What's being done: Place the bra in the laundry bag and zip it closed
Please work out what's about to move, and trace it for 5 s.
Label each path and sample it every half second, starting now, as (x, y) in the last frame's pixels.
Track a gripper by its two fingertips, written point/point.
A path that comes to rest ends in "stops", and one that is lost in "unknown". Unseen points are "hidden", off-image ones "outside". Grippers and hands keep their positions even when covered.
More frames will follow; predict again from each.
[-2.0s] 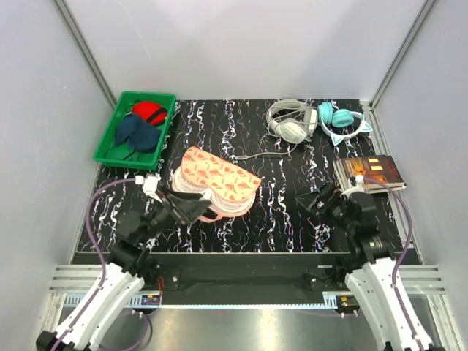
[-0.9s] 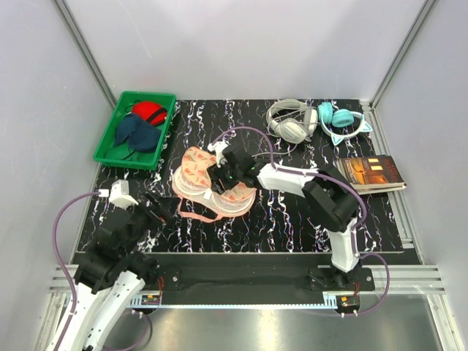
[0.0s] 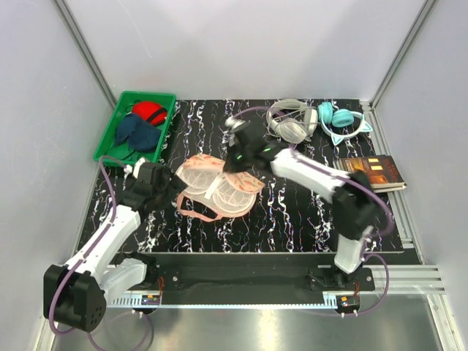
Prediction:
pink patterned laundry bag: (219, 187) (259, 192) stops
red bra: (148, 113) (148, 113) (148, 113) (148, 113) (148, 113) (148, 113) (148, 113) (148, 113) (147, 110) (146, 100) (201, 135)
robot's left gripper: (169, 200)/(185, 185) (155, 152)/(172, 137) (126, 133)/(141, 119) (127, 156)/(131, 139) (130, 145)/(130, 145) (114, 143)/(121, 121) (140, 124)/(144, 107) (155, 127)/(152, 113) (149, 115)/(149, 115) (126, 77)/(126, 77) (210, 119)/(210, 119)
robot's right gripper: (226, 170)/(226, 170) (295, 176)/(300, 180) (300, 166)/(321, 174) (290, 172)/(312, 178) (292, 171)/(314, 177) (291, 173)/(314, 179) (289, 177)/(312, 182) (288, 178)/(310, 183) (285, 174)/(307, 179) (283, 170)/(305, 174) (269, 176)/(289, 175)

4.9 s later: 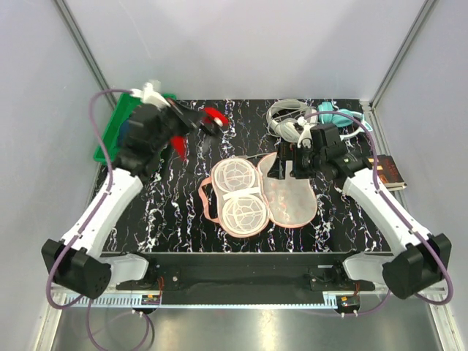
red bra: (196, 129) (245, 183) (254, 198) (252, 198) (251, 198) (251, 198) (254, 198) (262, 190) (266, 185) (263, 184) (254, 189)
robot's left gripper: (203, 112)/(203, 112) (256, 190)/(256, 190) (246, 210)/(246, 210) (248, 207)/(248, 207) (237, 209)/(248, 208) (227, 176)/(246, 174) (245, 176)/(254, 176) (241, 181)/(241, 181) (235, 189)/(235, 189) (248, 151)/(248, 151) (240, 163)/(240, 163)
robot's right gripper: (269, 175)/(290, 174) (269, 199)/(289, 202) (265, 208)/(279, 223) (251, 198)/(261, 215) (256, 203)/(261, 212) (259, 204)/(262, 210) (264, 206)/(267, 211) (278, 196)/(278, 196) (283, 178)/(284, 178) (275, 197)/(276, 197) (255, 204)/(256, 204)

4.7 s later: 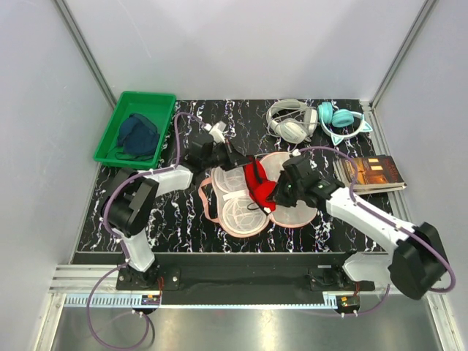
red bra: (261, 184) (250, 192) (241, 198) (241, 198) (242, 199) (242, 199) (242, 199) (242, 199) (242, 199) (244, 197) (246, 194)
robot's left gripper: (250, 160)/(250, 160) (238, 165)/(238, 165) (218, 173)/(231, 169) (222, 197)/(232, 194) (225, 200)/(235, 197) (215, 173)/(224, 169) (222, 184)/(232, 181) (226, 205)/(233, 203) (224, 219)/(231, 216) (232, 218)/(234, 218) (238, 207)/(238, 207)
robot's right gripper: (268, 200)/(269, 200) (251, 207)/(253, 208) (238, 211)/(256, 219) (246, 207)/(263, 211) (245, 208)/(261, 212) (270, 193)/(289, 201) (310, 195)/(327, 211) (309, 203)/(322, 214) (309, 202)/(319, 211) (309, 203)/(318, 211) (312, 207)/(314, 209)

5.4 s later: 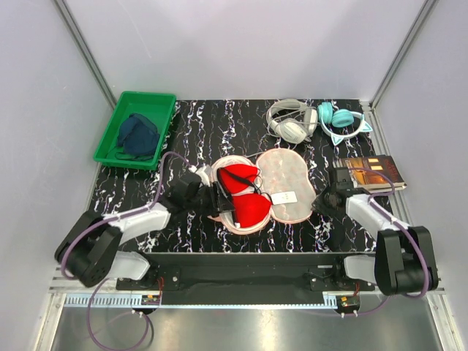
pink patterned laundry bag: (263, 190) (254, 190) (239, 189) (239, 192) (242, 198) stops
robot's left gripper: (227, 209)/(234, 207) (218, 204)/(227, 203) (214, 208)/(218, 206) (214, 209)/(218, 207) (201, 208)/(213, 204) (208, 222)/(220, 219) (224, 230)/(227, 229) (228, 227)/(228, 227) (217, 223)/(224, 220) (208, 224)/(222, 219) (212, 215)/(222, 211)
robot's right gripper: (313, 209)/(313, 209) (279, 190)/(279, 190) (238, 202)/(238, 202) (221, 215)/(221, 215) (216, 222)/(223, 222) (236, 216)/(253, 217) (260, 212)/(275, 218) (256, 217)/(268, 224) (253, 215)/(264, 221) stops

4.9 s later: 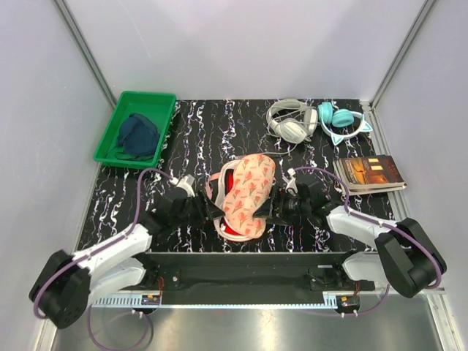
pink patterned laundry bag: (244, 197) (242, 197) (242, 197) (235, 199) (227, 198) (218, 195) (216, 194) (228, 186) (242, 176) (250, 174) (252, 173)
red bra: (242, 200) (241, 200) (241, 200) hidden hidden hidden (214, 197) hidden (241, 177) hidden hidden
robot's left gripper: (213, 217)/(224, 213) (216, 212)/(226, 208) (225, 210)/(225, 210) (210, 216)/(210, 216) (199, 217)/(199, 217) (196, 216)/(196, 216) (193, 216)/(195, 215) (194, 209)/(203, 209) (219, 227)/(227, 230) (227, 207)/(238, 210) (235, 199)/(241, 201)
robot's right gripper: (254, 215)/(266, 220) (254, 215)/(266, 221) (255, 217)/(268, 224) (250, 219)/(262, 225) (240, 214)/(251, 221) (224, 214)/(232, 219) (221, 214)/(223, 215) (228, 208)/(228, 208) (235, 193)/(235, 193) (239, 193)/(239, 194) (239, 192)/(239, 192)

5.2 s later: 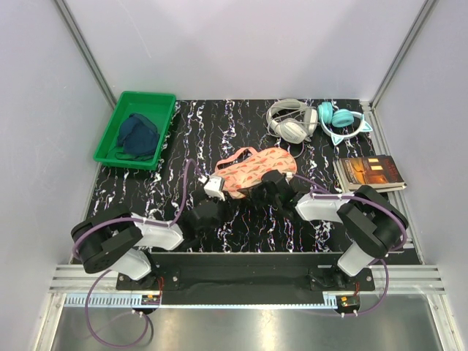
pink patterned laundry bag: (253, 173) (258, 173) (253, 180) (240, 182) (245, 179) (243, 181) (235, 179) (226, 181) (232, 185) (228, 185) (231, 191)
robot's left gripper: (235, 198)/(239, 198) (234, 196)/(234, 196) (222, 210)/(222, 210) (230, 228)/(230, 228) (244, 224)/(244, 224) (230, 217)/(230, 217) (228, 222)/(228, 222) (250, 222)/(250, 222) (233, 217)/(233, 217) (217, 207)/(217, 207) (242, 219)/(242, 219)
robot's right gripper: (239, 192)/(239, 192) (242, 192)/(242, 192) (246, 202)/(246, 202) (240, 200)/(251, 209) (240, 212)/(248, 221) (250, 211)/(250, 211) (252, 204)/(258, 207) (246, 212)/(254, 222) (253, 214)/(253, 214) (253, 197)/(260, 203) (253, 212)/(263, 224)

